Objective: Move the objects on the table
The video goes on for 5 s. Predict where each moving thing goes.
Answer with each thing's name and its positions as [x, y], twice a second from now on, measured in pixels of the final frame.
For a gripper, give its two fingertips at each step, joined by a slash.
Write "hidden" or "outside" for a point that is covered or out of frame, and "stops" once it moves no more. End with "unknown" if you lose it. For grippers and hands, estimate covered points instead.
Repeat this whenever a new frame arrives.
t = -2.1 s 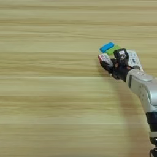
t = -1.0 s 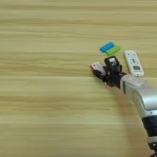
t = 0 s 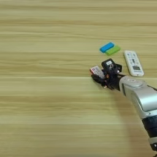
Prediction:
black two-finger gripper: [91, 75]/[103, 69] [89, 77]/[106, 66] [89, 74]/[107, 63] [89, 63]/[108, 55] [98, 54]/[119, 48] [107, 48]/[130, 44] [107, 54]/[128, 50] [106, 61]/[127, 55] [106, 64]/[125, 58] [105, 66]/[125, 60] [105, 67]/[124, 61]

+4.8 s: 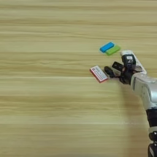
black and silver cube camera: [117, 68] [117, 68] [117, 68] [115, 68] [113, 67] [111, 66] [106, 68] [102, 70] stops
black two-finger gripper: [105, 67]/[125, 60] [106, 67]/[124, 61] [107, 67]/[121, 63] [107, 67]/[118, 63] [104, 67]/[116, 63] [103, 66]/[115, 62] [97, 68]/[109, 63] [93, 72]/[105, 66] [92, 74]/[107, 66] [92, 73]/[109, 64] [92, 66]/[112, 59]

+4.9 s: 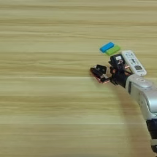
white remote control: [134, 63] [134, 63] [134, 63] [134, 63] [134, 63] [134, 63] [133, 63] [133, 63] [131, 63] [126, 63] [119, 65]
black two-finger gripper: [91, 68]/[110, 60] [98, 59]/[119, 52] [106, 52]/[128, 47] [117, 53]/[138, 49] [123, 57]/[144, 53] [125, 62]/[144, 57] [124, 63]/[142, 59] [123, 63]/[139, 60] [122, 64]/[136, 61] [119, 65]/[132, 62] [113, 67]/[127, 64]

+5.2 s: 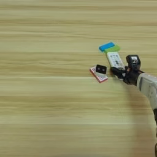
black two-finger gripper: [111, 68]/[125, 65] [121, 56]/[139, 53] [132, 45]/[154, 42] [133, 42]/[155, 41] [131, 44]/[154, 44] [129, 46]/[152, 46] stops

